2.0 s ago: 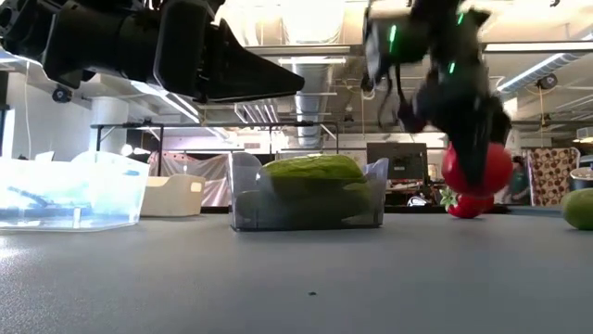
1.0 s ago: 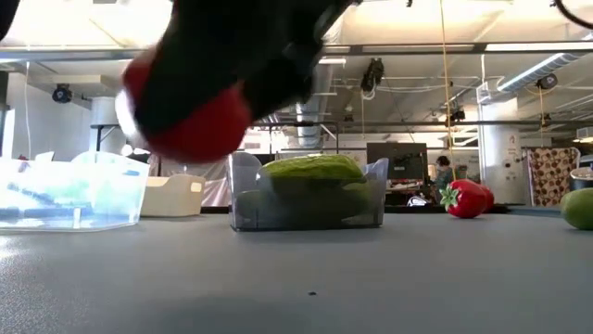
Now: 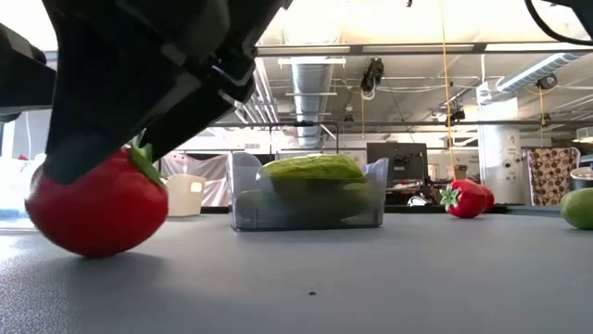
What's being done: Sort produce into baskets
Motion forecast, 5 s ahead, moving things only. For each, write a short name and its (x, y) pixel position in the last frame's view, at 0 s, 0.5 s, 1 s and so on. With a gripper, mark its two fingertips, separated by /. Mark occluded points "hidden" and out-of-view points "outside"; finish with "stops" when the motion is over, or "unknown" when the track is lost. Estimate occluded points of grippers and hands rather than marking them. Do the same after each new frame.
red tomato: (97, 199) (94, 196) (94, 196) (88, 140) (82, 85) (77, 30) (61, 110) (75, 131) (82, 167) (95, 169) (109, 172)
robot's left gripper: (89, 95)/(0, 48) (127, 112)/(79, 78) (140, 147)/(91, 122) (155, 228)/(116, 264) (163, 190)/(144, 209) (131, 74)/(122, 68) (65, 131)/(76, 143) (71, 145)/(84, 161) (75, 182)/(73, 198) (87, 197)/(89, 208) (111, 192)/(117, 204)
robot's right gripper: (50, 180)/(134, 164) (161, 110)/(215, 97) (155, 78)/(222, 83) (153, 69)/(226, 81) (153, 76)/(225, 85) (150, 72)/(227, 85) (146, 73)/(228, 91) (143, 72)/(227, 91) (139, 70)/(228, 101) (137, 63)/(231, 100) (137, 65)/(230, 100)

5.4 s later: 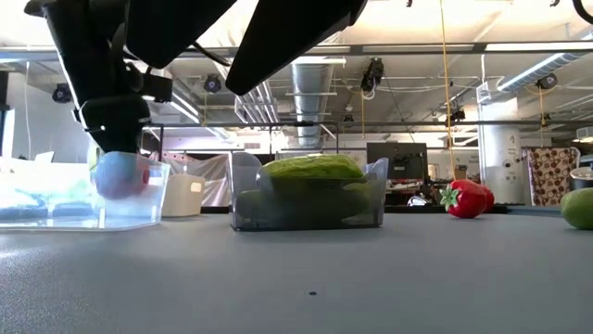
red tomato: (120, 173) (117, 187) (116, 194) stops
red tomato: (465, 199) (465, 199) (465, 199) (465, 199) (465, 199) (465, 199) (461, 195) (458, 168) (444, 122) (272, 106) (174, 199)
robot's left gripper: (127, 171)/(135, 180) (137, 161)/(149, 170) (135, 52)/(131, 30) (82, 61)/(31, 35) (74, 119)/(19, 121) (73, 131)/(19, 138) (76, 126)/(26, 130) (82, 114)/(39, 114) (84, 80)/(37, 54) (65, 67)/outside (73, 89)/outside
robot's right gripper: (140, 70)/(228, 99) (141, 72)/(227, 99) (318, 86)/(336, 79) (383, 121)/(407, 110) (444, 175)/(477, 164) (444, 207)/(482, 201) (447, 216)/(479, 213) (419, 170)/(444, 174) (449, 140)/(455, 159) (197, 93)/(240, 121) (123, 226)/(198, 194)

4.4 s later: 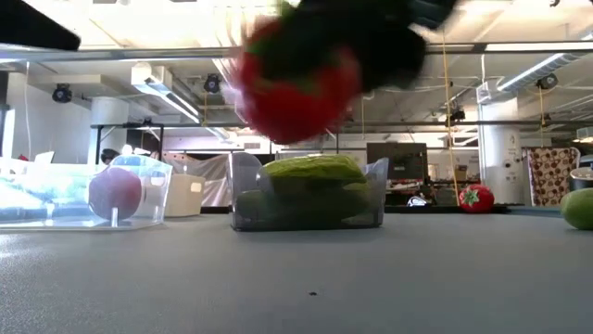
red tomato: (116, 194) (116, 194) (116, 194) (116, 194) hidden (116, 194) (116, 194) (116, 194) (119, 194) (124, 194) (134, 195)
red tomato: (296, 83) (174, 199) (172, 199) (208, 199) (212, 197) (267, 199) (174, 110) (118, 118) (100, 161) (35, 194) (70, 195)
robot's left gripper: (75, 45)/outside (70, 82)/outside (106, 101)/(42, 97) (155, 144)/(136, 158) (210, 180)/(232, 202) (254, 191)/(294, 200) (194, 91)/(209, 82) (102, 114)/(107, 123) (115, 158)/(119, 168) (114, 157)/(116, 169) (82, 140)/(75, 145)
robot's right gripper: (249, 85)/(281, 120) (125, 220)/(197, 194) (151, 180)/(210, 158) (179, 114)/(216, 105) (228, 133)/(246, 115) (265, 150)/(275, 127) (326, 157)/(319, 130) (323, 153)/(318, 128) (327, 151)/(321, 128) (321, 131)/(322, 95) (368, 120)/(383, 99)

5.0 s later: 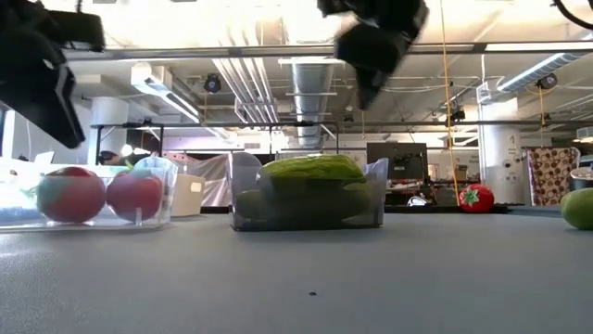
red tomato: (476, 199) (476, 199) (476, 199) (477, 199) (477, 199) (475, 199) (474, 199) (472, 199) (462, 191) (439, 173) (363, 128)
robot's left gripper: (82, 140)/(75, 145) (118, 78)/(120, 64) (132, 84)/(145, 76) (130, 119)/(149, 122) (126, 140)/(147, 143) (127, 142)/(147, 146) (126, 147)/(145, 157) (126, 152)/(146, 162) (126, 151)/(147, 161) (127, 149)/(149, 158) (122, 162)/(142, 171)
robot's right gripper: (368, 120)/(383, 99) (438, 150)/(456, 130) (459, 193)/(478, 175) (446, 204)/(476, 192) (448, 201)/(479, 188) (447, 204)/(480, 191) (459, 207)/(492, 193) (457, 213)/(490, 202) (460, 216)/(487, 205) (426, 190)/(450, 179) (352, 139)/(375, 134)

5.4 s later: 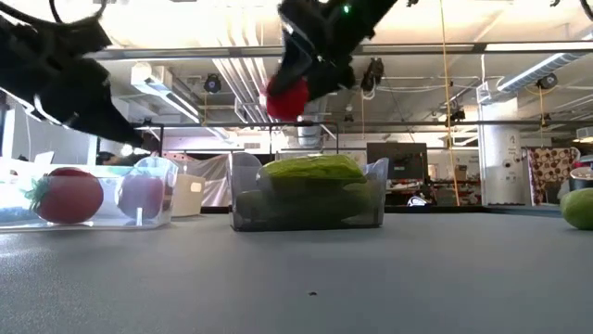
red tomato: (285, 97) (221, 97) (205, 155) (203, 198) (205, 199) (201, 200) (197, 200) (203, 200) (223, 200) (279, 200) (294, 200)
robot's left gripper: (125, 138)/(140, 143) (110, 119)/(108, 109) (103, 161)/(69, 150) (130, 209)/(114, 220) (160, 226)/(153, 262) (158, 224)/(157, 257) (121, 196)/(93, 220) (145, 177)/(133, 177) (176, 184)/(174, 188) (231, 187)/(246, 198) (268, 189)/(296, 212)
robot's right gripper: (269, 99)/(287, 110) (199, 91)/(220, 117) (170, 175)/(196, 183) (175, 215)/(191, 206) (196, 240)/(208, 220) (222, 214)/(228, 202) (281, 88)/(277, 121) (287, 47)/(281, 94) (291, 61)/(286, 102) (295, 71)/(292, 111) (339, 174)/(332, 170)

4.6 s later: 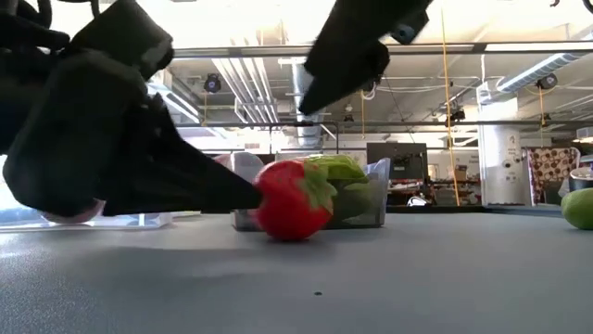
red tomato: (70, 196) (70, 196) (70, 196) (70, 196) (70, 196) (70, 196) (70, 196) (65, 195) (56, 194) (41, 195) (38, 195)
red tomato: (292, 199) (294, 200) (297, 200) (280, 200) (261, 161) (178, 87) (166, 125) (147, 155) (123, 175) (104, 192) (100, 196)
robot's left gripper: (240, 189)/(258, 200) (260, 189)/(288, 211) (252, 191)/(292, 205) (261, 207)/(304, 221) (269, 184)/(301, 189) (176, 92)/(190, 89) (161, 136)/(178, 139) (147, 143)/(152, 132) (128, 183)/(137, 180) (148, 124)/(147, 109) (231, 37)/(227, 7)
robot's right gripper: (303, 83)/(297, 119) (343, 183)/(337, 177) (320, 211)/(325, 196) (301, 192)/(298, 192) (314, 188)/(307, 194) (347, 146)/(332, 166) (338, 145)/(324, 162) (357, 155)/(339, 170) (345, 138)/(333, 159) (430, 151)/(417, 157) outside

